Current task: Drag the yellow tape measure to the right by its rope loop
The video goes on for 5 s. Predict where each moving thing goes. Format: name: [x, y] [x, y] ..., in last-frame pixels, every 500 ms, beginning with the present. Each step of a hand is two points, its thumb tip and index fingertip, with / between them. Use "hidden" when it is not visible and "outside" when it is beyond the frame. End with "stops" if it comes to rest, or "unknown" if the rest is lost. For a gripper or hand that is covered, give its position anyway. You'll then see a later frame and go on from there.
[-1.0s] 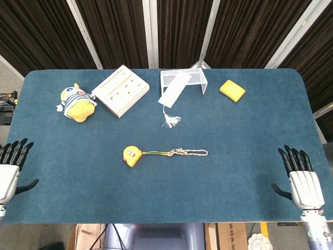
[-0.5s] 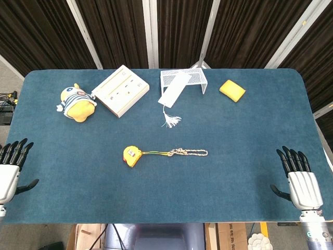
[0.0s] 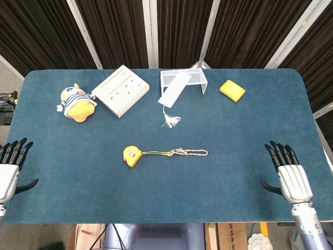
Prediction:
yellow tape measure: [132, 156] [132, 156] [132, 156] [132, 156] [132, 156] [132, 156] [132, 156] [132, 156] [135, 156] [141, 156] [157, 155]
right robot hand: [261, 181]/[265, 145] [220, 165]/[217, 148] [207, 163]/[206, 152] [204, 160]/[204, 153] [202, 157]/[202, 153] [203, 157]/[203, 153] [204, 157]/[204, 153] [203, 157]/[203, 154] [206, 155]/[207, 152] [217, 149]/[217, 146] [234, 142]/[235, 139]

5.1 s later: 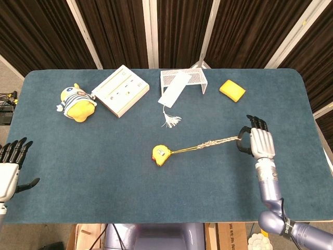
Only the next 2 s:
yellow tape measure: [161, 155] [184, 153] [224, 147] [237, 146] [237, 146]
right robot hand: [238, 141]/[239, 138] [261, 134]/[263, 131] [305, 123]/[309, 120] [314, 123]/[318, 120] [296, 133]/[315, 115]

